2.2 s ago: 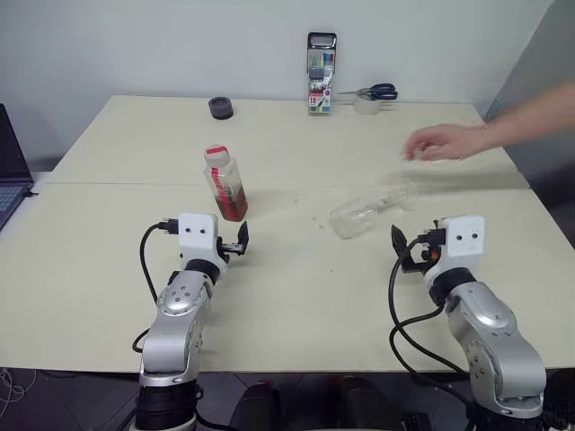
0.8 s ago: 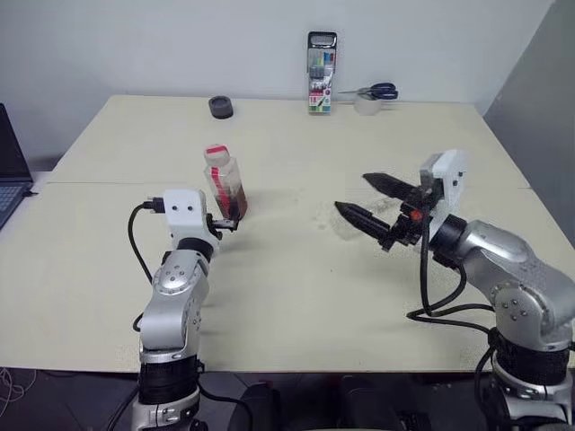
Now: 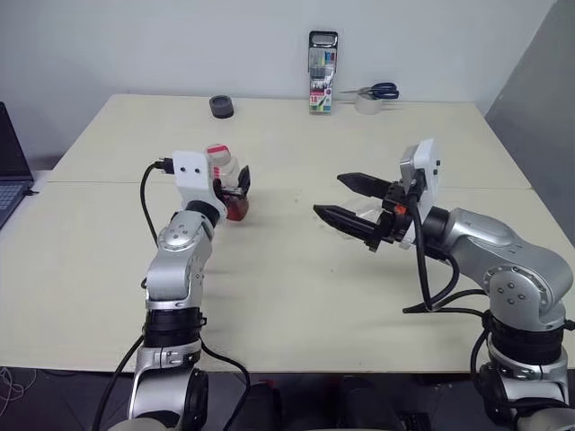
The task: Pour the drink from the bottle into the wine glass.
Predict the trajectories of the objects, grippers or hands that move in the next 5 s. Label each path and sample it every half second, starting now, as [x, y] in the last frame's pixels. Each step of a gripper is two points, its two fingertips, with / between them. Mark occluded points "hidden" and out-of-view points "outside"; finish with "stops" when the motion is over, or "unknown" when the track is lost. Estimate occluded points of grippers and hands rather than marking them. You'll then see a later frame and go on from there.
clear drink bottle with red tape: [226, 185] [226, 185] [225, 185] [255, 183] [293, 188] [306, 193] [308, 193] [309, 199] [308, 216] [307, 207] [311, 203]
white bottle cap with red stripe: [217, 154] [217, 154] [214, 154] [249, 150] [293, 150] [307, 154] [311, 155] [312, 160] [307, 177] [308, 170] [310, 166]
left gripper: [195, 165]/[247, 165] [203, 166]/[245, 165] [204, 166]/[237, 164] [240, 159]/[268, 166] [283, 160]/[308, 179] [298, 163]/[321, 185] [301, 163]/[325, 185] [305, 168]/[328, 191] [313, 187]/[326, 214] [311, 179]/[324, 207] [314, 177]/[327, 203]
right gripper: [313, 207]/[337, 177] [314, 204]/[339, 174] [314, 201]/[340, 172] [309, 185]/[337, 156] [292, 166]/[324, 139] [287, 169]/[321, 145] [290, 163]/[316, 144] [291, 159]/[308, 144] [292, 189]/[303, 161] [311, 193]/[335, 157] [293, 173]/[320, 149]

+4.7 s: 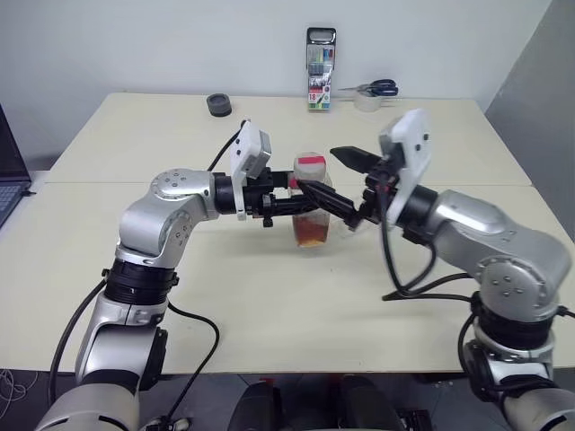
clear drink bottle with red tape: [311, 203] [311, 203] [314, 217] [314, 220] [314, 218] [314, 217] [316, 221] [315, 215] [314, 211] stops
white bottle cap with red stripe: [310, 166] [311, 165] [313, 178] [314, 181] [314, 179] [314, 177] [317, 181] [316, 175] [315, 170] stops
left gripper: [314, 177]/[326, 204] [314, 177]/[327, 202] [318, 189]/[332, 217] [318, 191]/[332, 221] [318, 190]/[332, 219] [319, 190]/[332, 217] [322, 195]/[335, 224] [320, 188]/[333, 218] [319, 184]/[332, 212] stops
right gripper: [296, 181]/[330, 150] [291, 167]/[314, 149] [296, 186]/[305, 161] [333, 206]/[349, 164] [317, 193]/[332, 161] [300, 180]/[316, 157] [299, 183]/[307, 158] [335, 189]/[353, 154] [309, 178]/[338, 142] [306, 177]/[337, 141] [305, 180]/[333, 145]

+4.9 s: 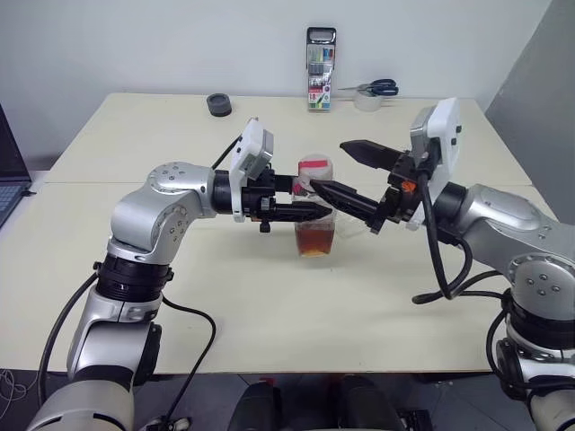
clear drink bottle with red tape: [314, 210] [315, 210] [316, 210] [316, 211] [322, 212] [324, 209] [287, 175] [230, 159] [213, 172] [219, 180] [220, 182]
white bottle cap with red stripe: [314, 169] [315, 170] [329, 143] [386, 181] [414, 231] [425, 251] [426, 251] [429, 252] stops
left gripper: [319, 183]/[332, 211] [319, 183]/[332, 212] [320, 183]/[333, 212] [321, 185]/[334, 213] [327, 186]/[341, 213] [328, 184]/[342, 210] [281, 154]/[305, 168] [210, 142]/[242, 143] [189, 156]/[221, 153] [187, 163]/[231, 162] [184, 174]/[236, 174]
right gripper: [309, 181]/[340, 145] [290, 173]/[309, 149] [305, 148]/[322, 121] [367, 179]/[384, 167] [394, 223]/[418, 216] [397, 228]/[427, 215] [360, 200]/[390, 169] [330, 179]/[357, 141] [323, 173]/[350, 136] stops

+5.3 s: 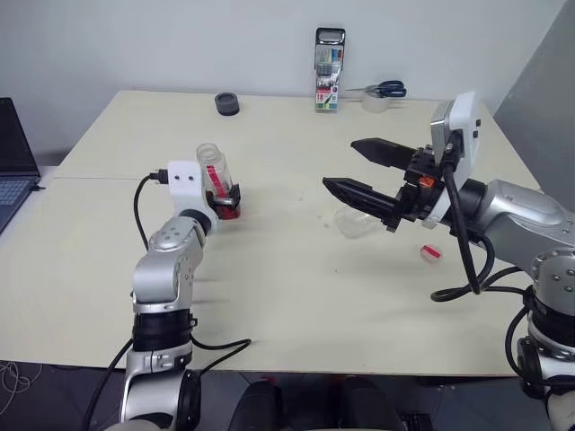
clear drink bottle with red tape: [218, 182] [218, 182] [215, 183] [211, 185] [209, 186] [202, 188] [214, 185] [217, 186] [215, 187] stops
white bottle cap with red stripe: [430, 253] hidden [427, 252] [426, 251] [424, 251] [414, 247] hidden hidden hidden [421, 251] [422, 252]
clear wine glass: [376, 211] [376, 211] [373, 211] [371, 210] [366, 203] [345, 176] [347, 174] [353, 183] [337, 186] [297, 183] [296, 187]
left gripper: [184, 184]/[237, 184] [251, 220]/[281, 244] [282, 215]/[305, 247] [291, 210]/[314, 240] [288, 219]/[311, 249] [275, 245]/[299, 273] [264, 255]/[293, 280] [265, 253]/[294, 278] [254, 252]/[285, 272] [225, 249]/[261, 259] [219, 246]/[256, 257]
right gripper: [323, 180]/[351, 144] [376, 227]/[406, 192] [399, 224]/[413, 185] [378, 211]/[378, 176] [371, 202]/[371, 185] [349, 187]/[355, 181] [340, 190]/[349, 186] [345, 199]/[354, 195] [327, 202]/[337, 197] [287, 199]/[297, 194] [284, 206]/[300, 198]

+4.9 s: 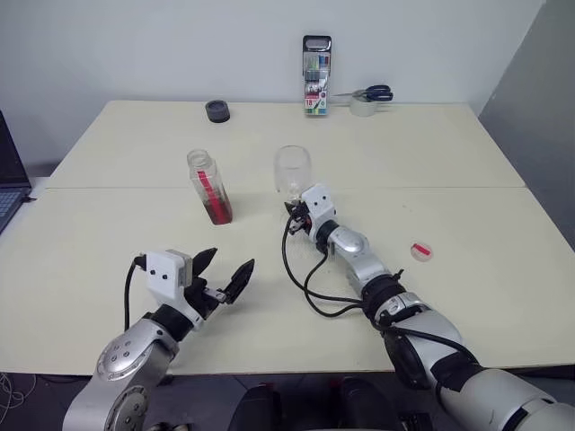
clear drink bottle with red tape: [210, 188] [213, 186] [213, 186] [213, 186] [214, 184] [218, 180] [220, 180] stops
left gripper: [217, 248]/[254, 259] [225, 241]/[261, 251] [200, 220]/[240, 225] [184, 203]/[227, 205] [183, 192]/[227, 193] [191, 183]/[234, 185] [201, 183]/[240, 186] [205, 179]/[243, 180] [206, 179]/[243, 181] [210, 177]/[246, 179] [210, 174]/[245, 176]
right gripper: [285, 203]/[297, 198] [282, 216]/[310, 199] [314, 243]/[337, 208] [324, 249]/[344, 207] [323, 242]/[344, 202] [325, 241]/[347, 201] [325, 238]/[348, 199] [323, 242]/[346, 203] [321, 246]/[344, 207] stops

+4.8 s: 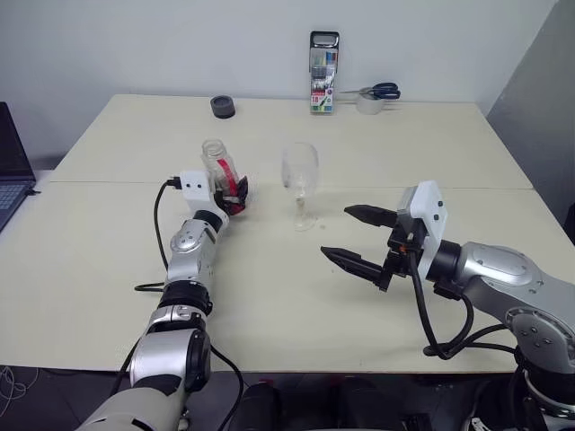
clear drink bottle with red tape: [224, 178] [223, 177] [233, 184] [232, 188] [231, 190] [232, 190] [232, 190] [231, 190] [230, 171] [239, 146] [256, 133]
left gripper: [210, 174]/[246, 176] [208, 174]/[244, 176] [221, 179]/[256, 189] [225, 187]/[261, 199] [223, 190]/[261, 199] [218, 193]/[257, 198] [216, 189]/[256, 191] [217, 189]/[247, 188] [217, 171]/[244, 172] [229, 143]/[254, 152] [248, 121]/[264, 142]
right gripper: [321, 248]/[344, 209] [318, 244]/[342, 207] [316, 245]/[341, 207] [315, 244]/[340, 206] [315, 243]/[340, 206] [316, 245]/[340, 208] [317, 247]/[341, 210] [317, 246]/[341, 210] [319, 234]/[346, 198] [320, 210]/[353, 176] [316, 190]/[353, 159]

